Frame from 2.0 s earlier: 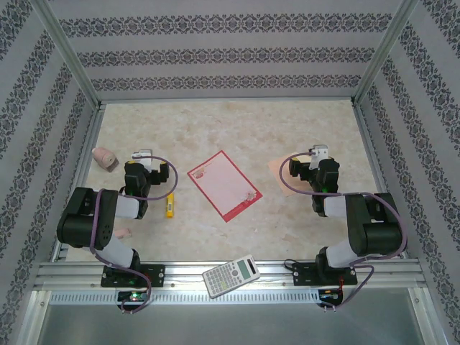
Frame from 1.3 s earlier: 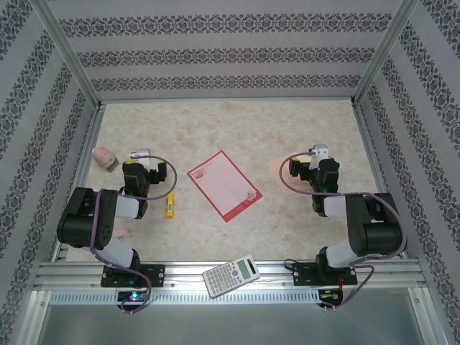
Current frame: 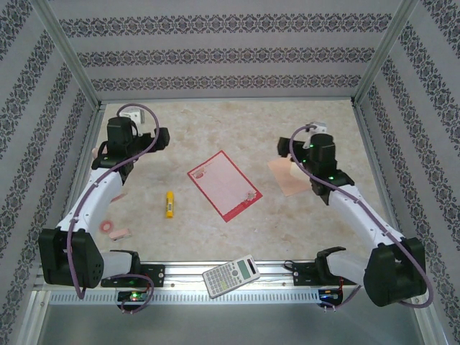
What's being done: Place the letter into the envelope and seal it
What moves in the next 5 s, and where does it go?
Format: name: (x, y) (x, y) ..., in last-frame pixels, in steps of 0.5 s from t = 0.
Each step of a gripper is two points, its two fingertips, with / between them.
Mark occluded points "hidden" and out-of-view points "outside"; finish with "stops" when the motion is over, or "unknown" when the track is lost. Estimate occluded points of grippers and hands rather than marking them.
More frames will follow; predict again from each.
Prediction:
robot's left gripper: (139, 135)/(163, 132) (164, 169)/(183, 164) (177, 171)/(193, 165) (184, 169)/(199, 164) (185, 170)/(201, 166) (190, 174)/(206, 172) (189, 171)/(205, 169) (185, 166)/(202, 165) (186, 172)/(202, 170) (190, 172)/(203, 171) (194, 172)/(202, 171)
robot's right gripper: (284, 139)/(309, 143) (251, 169)/(273, 175) (245, 172)/(266, 180) (241, 175)/(261, 184) (242, 180)/(262, 190) stops

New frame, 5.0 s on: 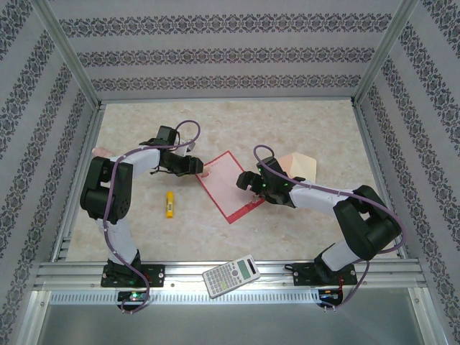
red-bordered letter: (229, 186) (232, 187) (231, 183) (227, 175) (228, 175) (230, 178) (228, 177) (228, 181) (235, 188) (239, 191) (239, 192)
robot's left gripper: (194, 172)/(202, 171) (197, 172)/(200, 172) (199, 170)/(199, 170) (197, 152)/(197, 152) (207, 160)/(207, 160) (207, 158)/(207, 159) (205, 161)/(205, 161) (209, 167)/(209, 167) (217, 175)/(217, 175) (219, 178)/(220, 178) (220, 178)/(220, 179)
robot's right gripper: (241, 182)/(261, 192) (241, 182)/(261, 192) (242, 181)/(262, 191) (241, 162)/(256, 176) (242, 153)/(257, 169) (246, 151)/(261, 168) (243, 149)/(258, 166) (235, 144)/(250, 161) (232, 156)/(246, 170) (233, 163)/(245, 174) (238, 168)/(239, 170)

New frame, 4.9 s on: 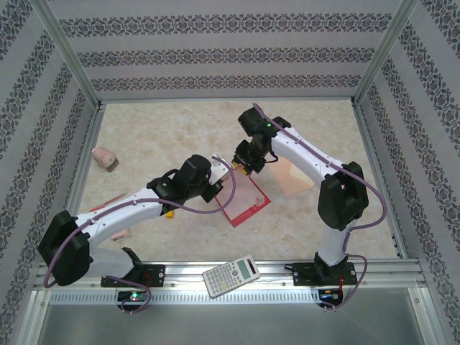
red-bordered letter: (239, 193) (237, 191) (237, 191) (237, 193) (239, 192) (243, 188) (248, 184) (247, 175) (238, 159) (230, 142) (224, 139)
robot's left gripper: (220, 178)/(220, 178) (219, 177)/(220, 179) (220, 178)/(220, 178) (221, 178)/(221, 178) (221, 177)/(221, 178) (221, 177)/(221, 177) (212, 167)/(228, 184) (191, 143)/(216, 156) (183, 139)/(205, 146) (194, 143)/(211, 149) (201, 134)/(214, 139)
robot's right gripper: (236, 167)/(241, 171) (238, 169)/(239, 169) (236, 167)/(242, 173) (234, 171)/(240, 178) (233, 174)/(238, 179) (237, 174)/(240, 176) (241, 172)/(241, 172) (250, 159)/(250, 159) (243, 142)/(243, 143) (231, 137)/(231, 137) (224, 139)/(224, 139)

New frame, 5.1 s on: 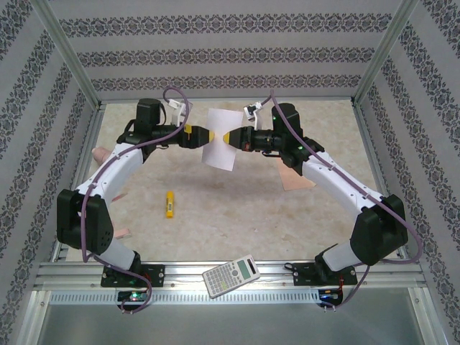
red-bordered letter: (223, 139) (221, 135) (217, 134) (215, 134) (214, 134) (213, 134) (213, 134) (213, 135) (211, 134) (210, 130) (212, 128)
robot's left gripper: (200, 131)/(212, 135) (198, 128)/(207, 130) (206, 127)/(208, 126) (208, 123)/(205, 121) (201, 131)/(206, 132) (202, 132)/(205, 132) (203, 129)/(205, 129) (203, 134)/(203, 134) (202, 133)/(202, 133) (199, 129)/(199, 129) (201, 128)/(201, 128)
robot's right gripper: (224, 139)/(224, 139) (222, 134)/(222, 134) (220, 132)/(220, 132) (219, 132)/(219, 132) (218, 133)/(218, 133) (218, 133)/(218, 134) (219, 136)/(219, 136) (218, 135)/(220, 136) (218, 135)/(224, 136) (237, 127)/(250, 127) (236, 132)/(244, 129)

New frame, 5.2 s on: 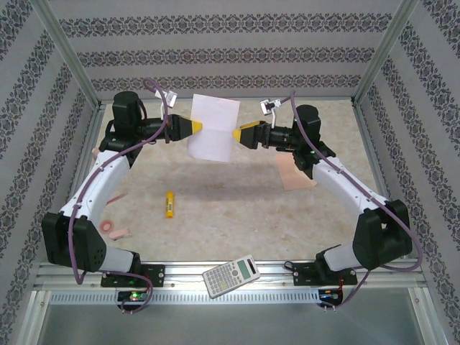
red-bordered letter: (213, 128) (213, 127) (213, 127) (214, 127) (214, 126) (214, 128) (213, 134) (212, 139) stops
robot's left gripper: (201, 126)/(201, 126) (202, 125)/(202, 125) (202, 126)/(202, 126) (202, 125)/(202, 125) (202, 125)/(202, 125) (203, 124)/(203, 124) (202, 126)/(202, 127) (195, 119)/(195, 120) stops
robot's right gripper: (234, 133)/(240, 129) (227, 132)/(230, 129) (226, 128)/(227, 127) (229, 126)/(230, 125) (229, 128)/(229, 128) (228, 129)/(228, 129) (228, 135)/(228, 135) (228, 139)/(228, 139) (226, 140)/(226, 140) (226, 141)/(226, 141) (233, 131)/(236, 133)

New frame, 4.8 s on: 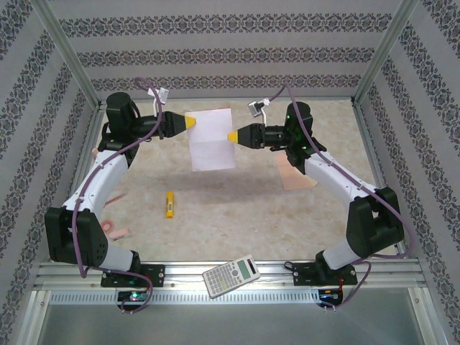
red-bordered letter: (211, 139) (207, 135) (206, 131) (209, 130) (214, 136) (220, 148) (211, 139) (197, 121) (193, 120) stops
robot's left gripper: (194, 121)/(194, 121) (180, 116)/(180, 116) (192, 121)/(192, 121) (196, 120)/(196, 120) (203, 124)/(203, 124) (212, 136)/(212, 136) (202, 124)/(202, 124) (177, 114)/(177, 114) (172, 114)/(172, 114) stops
robot's right gripper: (228, 137)/(229, 138) (241, 125)/(250, 133) (221, 139)/(233, 154) (223, 140)/(234, 157) (223, 121)/(238, 133) (236, 132)/(251, 124) (243, 155)/(256, 163) (228, 141)/(234, 153) (214, 129)/(216, 140) (208, 124)/(207, 134) (205, 123)/(204, 131)

